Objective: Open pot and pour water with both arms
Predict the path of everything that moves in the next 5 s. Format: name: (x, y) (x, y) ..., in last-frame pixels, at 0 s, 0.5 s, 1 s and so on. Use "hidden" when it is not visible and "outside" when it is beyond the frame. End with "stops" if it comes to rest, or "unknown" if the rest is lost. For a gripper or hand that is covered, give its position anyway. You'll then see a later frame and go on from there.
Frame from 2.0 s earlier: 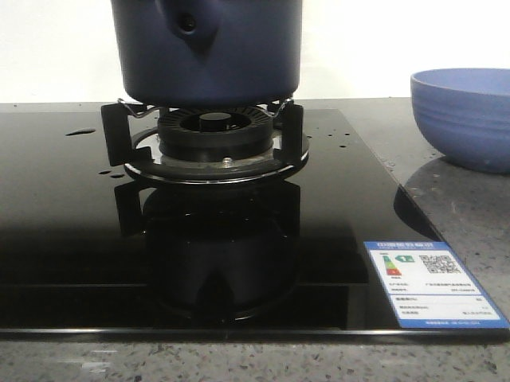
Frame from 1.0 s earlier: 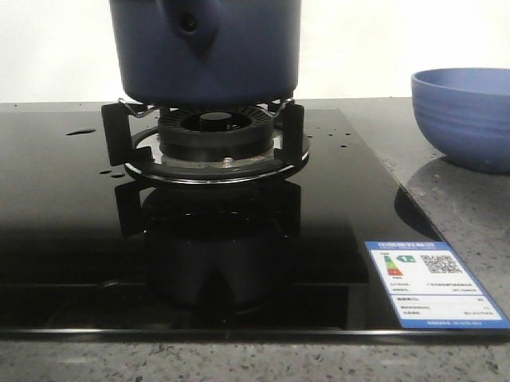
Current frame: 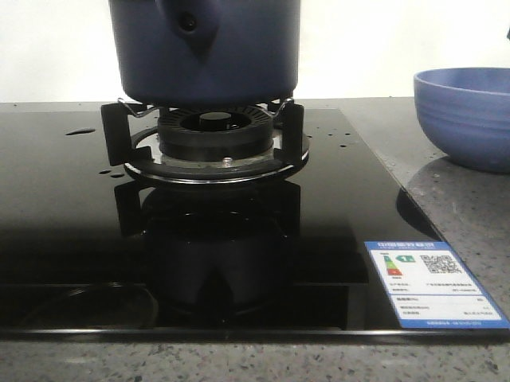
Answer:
light blue ribbed bowl: (486, 118) (468, 64) hidden hidden hidden hidden hidden hidden hidden hidden hidden

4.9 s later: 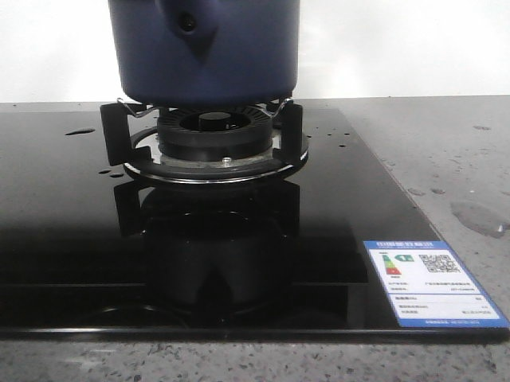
light blue ribbed bowl: hidden (462, 29) (460, 98) (460, 116) stops

